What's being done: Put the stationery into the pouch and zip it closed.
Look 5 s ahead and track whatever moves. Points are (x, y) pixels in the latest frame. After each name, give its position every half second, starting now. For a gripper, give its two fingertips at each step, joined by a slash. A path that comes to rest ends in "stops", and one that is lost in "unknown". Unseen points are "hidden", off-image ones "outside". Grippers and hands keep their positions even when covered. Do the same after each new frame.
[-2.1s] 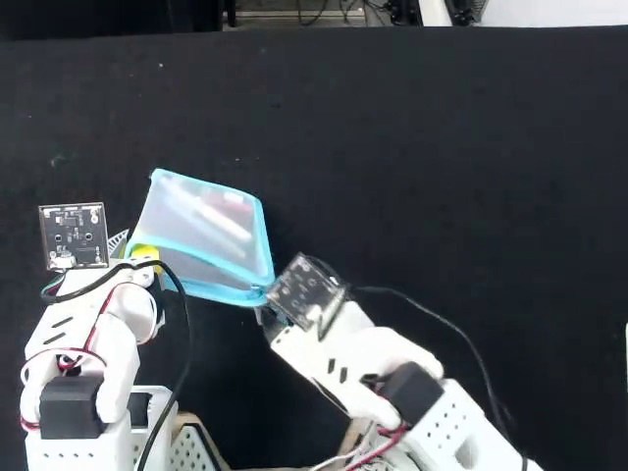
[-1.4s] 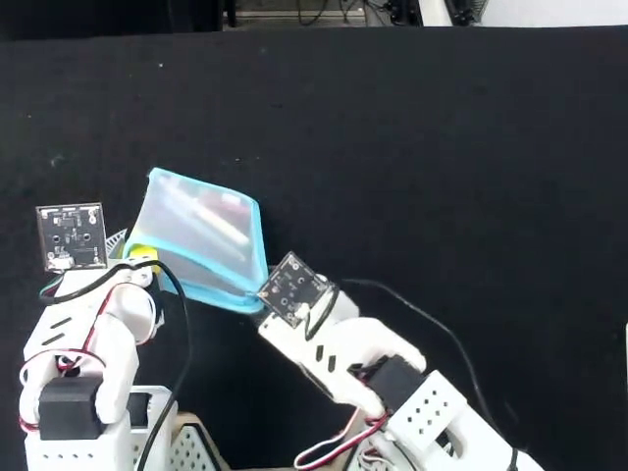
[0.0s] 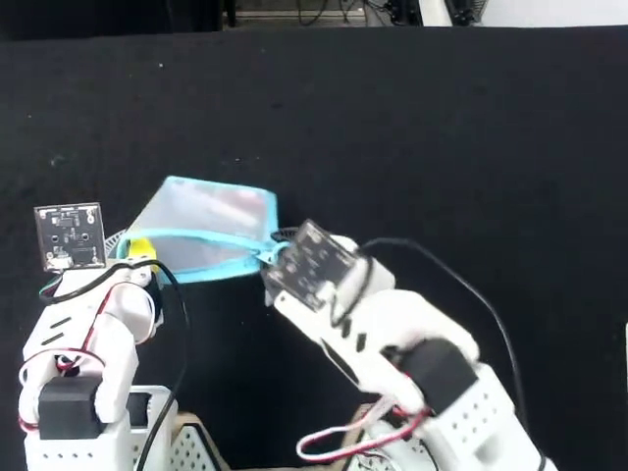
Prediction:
blue-trimmed mesh zipper pouch: (203, 231) (197, 235) (202, 238) (197, 236) (207, 229) (209, 208) (212, 191) (216, 194) (216, 195) (213, 195) (210, 197)
left gripper: (135, 227)/(140, 231) (133, 226)/(138, 230) (120, 228)/(160, 229) (94, 231)/(140, 226) (83, 226)/(133, 219) (59, 200)/(112, 188) (45, 176)/(100, 161) (70, 163)/(123, 150) (92, 152)/(144, 141) (111, 145)/(162, 136) (123, 148)/(173, 142)
right gripper: (258, 247)/(271, 234) (250, 251)/(263, 238) (255, 252)/(268, 238) (255, 251)/(268, 236) (252, 240)/(265, 221) (241, 217)/(255, 200) (232, 200)/(247, 183) (232, 201)/(247, 183) (229, 204)/(244, 186) (222, 210)/(237, 192) (219, 214)/(234, 197)

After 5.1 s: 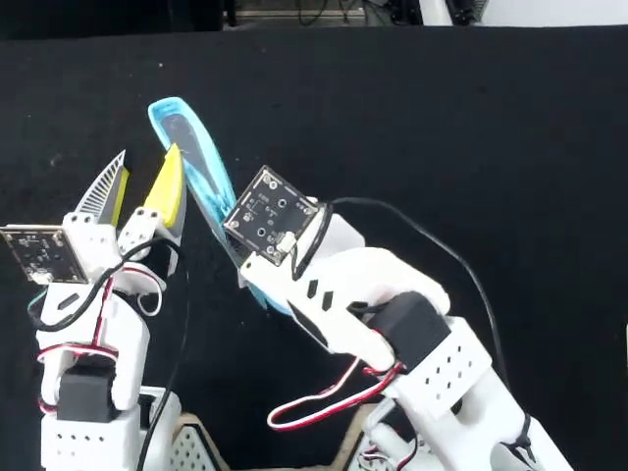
blue-trimmed mesh zipper pouch: (210, 197) (201, 197) (203, 194) (208, 192) (211, 193) (214, 192) (216, 191) (219, 191) (221, 191) (226, 193) (230, 197)
left gripper: (126, 149)/(175, 143) (117, 164)/(166, 155) (86, 183)/(136, 170) (124, 196)/(174, 195) (168, 201)/(216, 215) (177, 205)/(222, 224) (186, 209)/(228, 234) (176, 206)/(223, 224) (175, 207)/(222, 226) (182, 218)/(228, 239) (194, 232)/(240, 258)
right gripper: (219, 215)/(234, 198) (219, 216)/(234, 199) (217, 212)/(232, 195) (219, 209)/(234, 193) (223, 211)/(238, 194) (225, 214)/(241, 197) (227, 218)/(243, 200) (224, 215)/(241, 196) (222, 204)/(237, 186) (218, 197)/(231, 180) (218, 197)/(232, 179)

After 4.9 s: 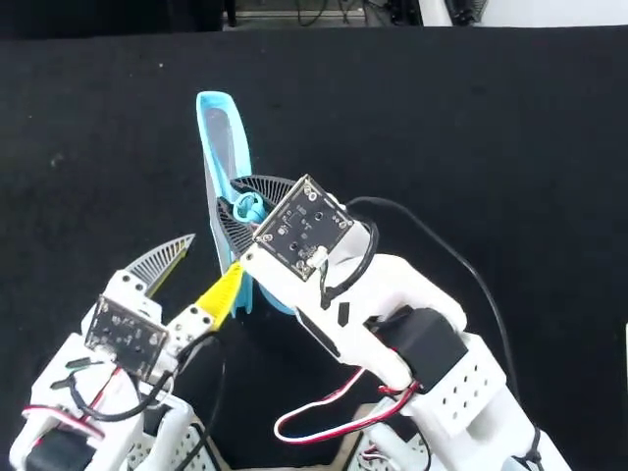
left gripper: (195, 234)/(241, 260) (188, 225)/(234, 248) (180, 216)/(227, 237) (168, 210)/(215, 229) (154, 206)/(203, 222) (146, 222)/(195, 240) (190, 245)/(242, 281) (200, 239)/(253, 280) (198, 226)/(251, 268) (197, 215)/(247, 255) (198, 213)/(235, 243)
right gripper: (217, 197)/(231, 180) (225, 195)/(239, 178) (233, 193)/(247, 176) (235, 196)/(248, 180) (236, 201)/(247, 184) (224, 208)/(235, 191) (222, 208)/(232, 190) (223, 209)/(233, 191) (224, 210)/(235, 193) (227, 215)/(237, 198) (236, 231)/(245, 214)

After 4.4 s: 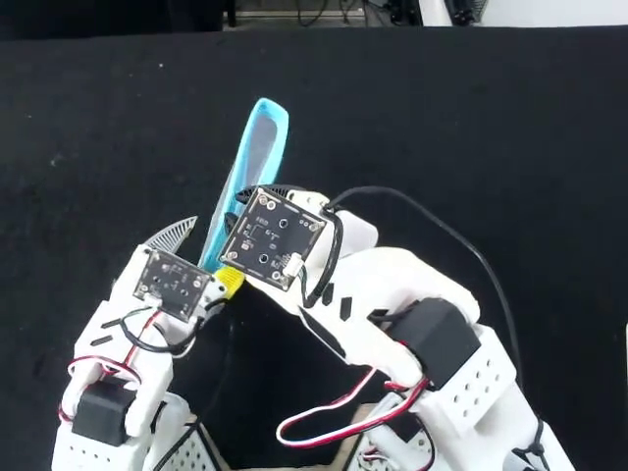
blue-trimmed mesh zipper pouch: (241, 199) (231, 195) (221, 192) (215, 189) stops
left gripper: (197, 216)/(249, 258) (198, 214)/(237, 245) (198, 211)/(225, 232) (198, 210)/(218, 225) stops
right gripper: (225, 212)/(235, 195) (234, 228)/(244, 211) (244, 244)/(252, 227) (243, 254)/(253, 235) (227, 258)/(243, 231) (213, 256)/(235, 224) (212, 236)/(237, 208) (213, 236)/(237, 208) (217, 239)/(239, 211) stops

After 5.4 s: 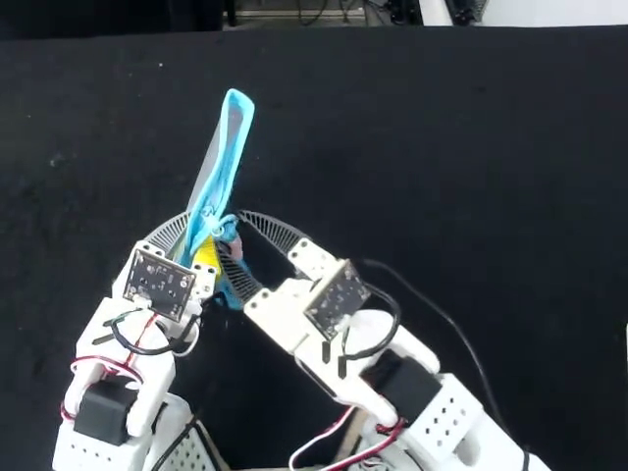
left gripper: (194, 211)/(214, 226) (194, 211)/(214, 226) (194, 211)/(214, 226) (194, 211)/(214, 226) (191, 209)/(211, 224) (187, 207)/(208, 222) (189, 207)/(209, 222) (192, 206)/(212, 222) (198, 208)/(217, 225) (203, 211)/(222, 229) (209, 213)/(227, 233)
right gripper: (215, 240)/(237, 210) (217, 242)/(238, 210) (218, 239)/(238, 209) (211, 253)/(231, 221) (205, 250)/(225, 218) (200, 241)/(220, 211) (210, 232)/(231, 203) (227, 223)/(237, 203) (240, 210)/(251, 195) (253, 198)/(264, 187) (267, 185)/(277, 180)

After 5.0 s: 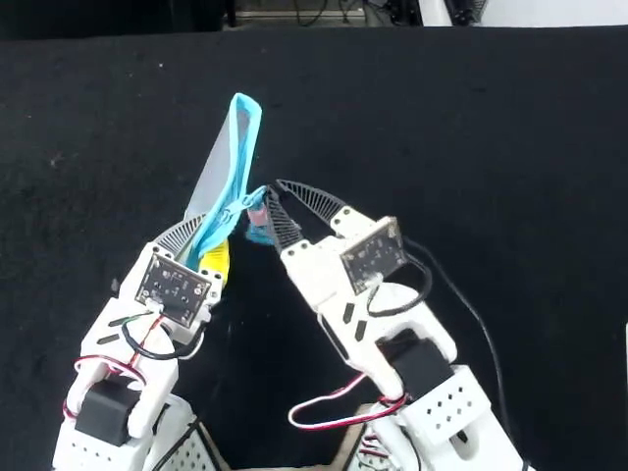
blue-trimmed mesh zipper pouch: (219, 190) (218, 190) (218, 190) (219, 191) (224, 193) (229, 196) (232, 198) (233, 198) (234, 199) stops
left gripper: (209, 213)/(227, 233) (208, 213)/(226, 233) (208, 213)/(226, 233) (209, 213)/(227, 233) (216, 216)/(232, 236) (222, 219)/(237, 239) (227, 221)/(241, 242) (229, 220)/(243, 242) (231, 220)/(245, 243) (232, 220)/(245, 242) (236, 223)/(249, 244)
right gripper: (267, 185)/(277, 180) (252, 200)/(271, 178) (240, 210)/(264, 180) (242, 203)/(253, 190) (252, 193)/(263, 181) (262, 183)/(273, 172) (272, 174)/(283, 164) (281, 166)/(292, 156) (291, 158)/(302, 149) (301, 137)/(314, 129) (318, 120)/(330, 114)

